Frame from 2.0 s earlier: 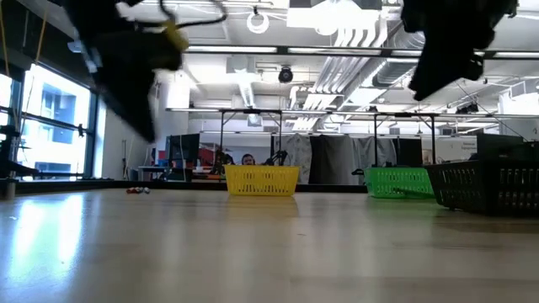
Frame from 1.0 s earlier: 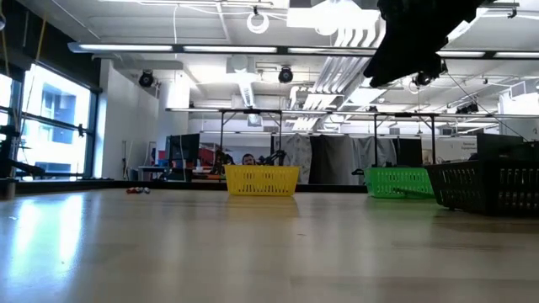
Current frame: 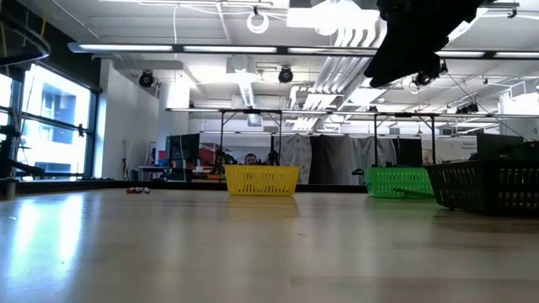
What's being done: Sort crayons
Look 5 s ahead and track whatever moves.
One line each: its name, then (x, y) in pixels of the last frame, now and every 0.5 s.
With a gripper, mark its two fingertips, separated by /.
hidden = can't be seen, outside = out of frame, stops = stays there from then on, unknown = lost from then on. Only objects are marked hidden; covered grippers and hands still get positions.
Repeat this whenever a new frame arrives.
dark green crayon: hidden hidden (141, 159) (274, 113) (287, 137) (275, 160) (265, 169) hidden hidden hidden hidden
robot's left gripper: outside outside (178, 170)/(178, 170) (287, 88)/(287, 88) (293, 131)/(293, 131) (275, 150)/(275, 150) (265, 160)/(265, 160) (265, 160)/(267, 161) (235, 132)/(239, 133) (125, 146)/(130, 148) (132, 163)/(138, 164)
robot's right gripper: (368, 77)/(372, 85) (372, 83)/(375, 89) (392, 85)/(394, 91) (386, 83)/(390, 87) (383, 81)/(388, 85) (383, 82)/(388, 86) (383, 82)/(388, 86) (383, 82)/(388, 86) (391, 88)/(396, 92) (396, 92)/(401, 95) (394, 90)/(400, 93)

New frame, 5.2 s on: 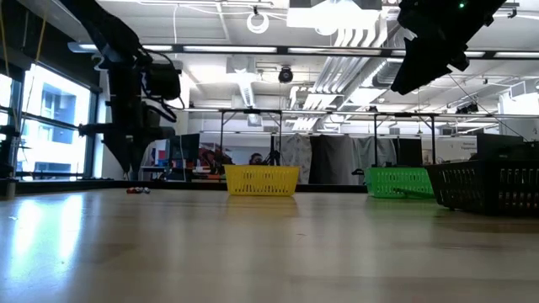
orange crayon: (131, 190) (131, 190) (129, 190) (127, 190) (127, 190) (127, 190) (127, 190) (123, 190) (118, 190) (118, 184) (173, 129)
dark crayon with white end: (147, 190) (147, 190) (147, 190) (147, 190) (147, 190) (147, 190) (147, 190) (151, 190) (156, 190) (161, 190) (161, 190)
robot's left gripper: (130, 170)/(137, 171) (130, 185)/(136, 186) (126, 185)/(132, 186) (121, 184)/(128, 186) (122, 185)/(129, 186) (123, 185)/(131, 185) (125, 184)/(133, 185) (113, 196)/(121, 196) (110, 198)/(110, 198) (123, 184)/(123, 184) (167, 137)/(167, 137)
robot's right gripper: (394, 90)/(400, 93) (394, 90)/(400, 93) (394, 90)/(400, 93) (394, 90)/(400, 93) (394, 91)/(400, 93) (399, 94)/(405, 96) (400, 95)/(406, 96) (401, 95)/(407, 97) (404, 97)/(409, 98) (410, 101)/(414, 103) (403, 96)/(407, 97)

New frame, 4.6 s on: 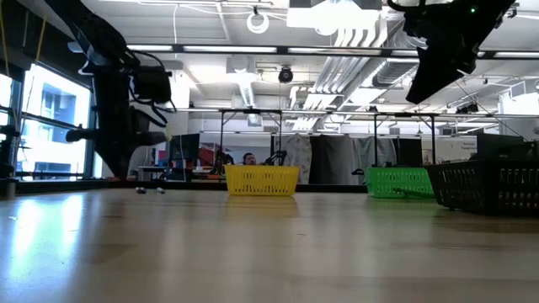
orange crayon: (121, 178) (186, 116) (227, 56) (259, 31) (261, 21) (266, 10) (270, 11) (272, 12) (271, 14) (328, 59) (419, 123)
robot's left gripper: (123, 179)/(123, 179) (187, 118)/(187, 118) (229, 55)/(229, 55) (261, 30)/(261, 30) (265, 13)/(265, 13) (269, 7)/(269, 7) (276, 7)/(276, 7) (275, 5)/(275, 5) (274, 6)/(274, 6) (269, 20)/(273, 11) (267, 42)/(272, 31)
robot's right gripper: (409, 101)/(414, 103) (396, 93)/(402, 93) (337, 49)/(338, 61) (314, 15)/(314, 30) (315, 1)/(313, 18) outside/(312, 11) outside/(281, 8) outside/(272, 6) outside (285, 27)/(285, 27) (409, 115)/(409, 115)

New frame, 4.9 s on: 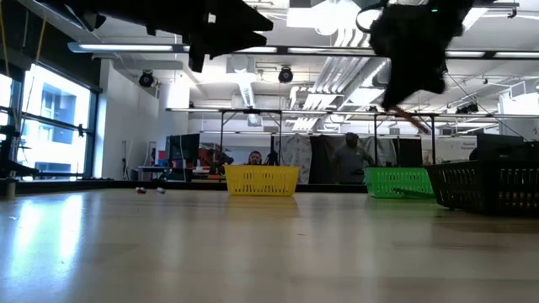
orange crayon: (406, 116) (470, 150) hidden hidden hidden hidden hidden hidden hidden hidden hidden
robot's left gripper: (267, 39)/(273, 27) (267, 43)/(271, 33) (253, 82)/(259, 75) (160, 167)/(167, 168) (164, 171)/(170, 172) (171, 166)/(177, 167) (176, 165)/(182, 165) (160, 168)/(167, 169) (137, 176)/(145, 178) (135, 178)/(143, 180) (130, 194)/(138, 196)
robot's right gripper: (380, 107)/(380, 107) (474, 148)/(475, 148) (482, 137)/(485, 140) (388, 94)/(392, 99) (380, 105)/(384, 108) (363, 105)/(368, 108) stops

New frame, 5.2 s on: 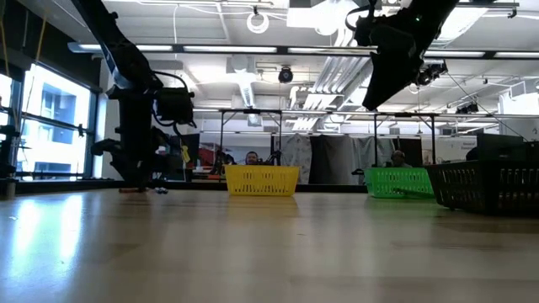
orange crayon: (134, 190) (124, 187) (169, 144) (226, 88) (247, 52) (268, 16) (274, 4) (278, 1) (327, 30) (427, 78) (480, 83)
robot's left gripper: (127, 196)/(134, 198) (121, 196)/(122, 196) (169, 152)/(169, 152) (236, 79)/(236, 79) (249, 29)/(249, 29) (269, 10)/(269, 10) outside outside outside (279, 14)/(283, 4) (278, 18)/(283, 8)
robot's right gripper: (366, 106)/(369, 109) (370, 106)/(372, 110) (366, 112)/(368, 115) (300, 72)/(301, 80) (284, 39)/(284, 50) (275, 18)/(276, 30) (273, 8)/(275, 22) (274, 11)/(274, 12) (311, 33)/(311, 33) (436, 91)/(436, 92) (503, 141)/(503, 141)

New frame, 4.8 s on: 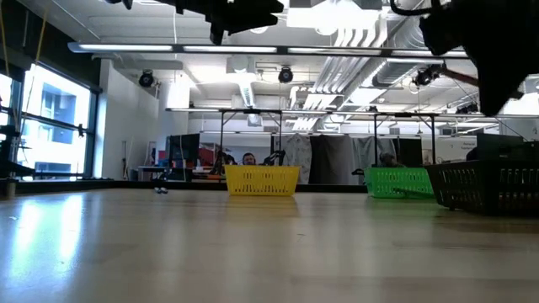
dark blue crayon: (157, 190) (157, 190) (157, 190) (157, 190) (156, 190) (152, 190) (149, 190) (143, 190) (175, 144) (222, 93) (229, 82)
robot's left gripper: (278, 19)/(282, 9) (278, 16)/(283, 6) (226, 71)/(231, 68) (137, 134)/(146, 138) (157, 178)/(165, 180) (148, 191)/(156, 194) (143, 195)/(151, 197) (145, 192)/(145, 192) (183, 145)/(183, 145) (229, 86)/(229, 86) (236, 75)/(236, 75)
robot's right gripper: (487, 113)/(487, 113) (524, 157)/(525, 156) (495, 119)/(497, 116) (400, 51)/(404, 49) (407, 57)/(410, 54) (409, 58)/(412, 55) (410, 58)/(413, 55) (419, 61)/(421, 58) (389, 45)/(395, 44) (377, 67)/(384, 65) (406, 94)/(413, 91)

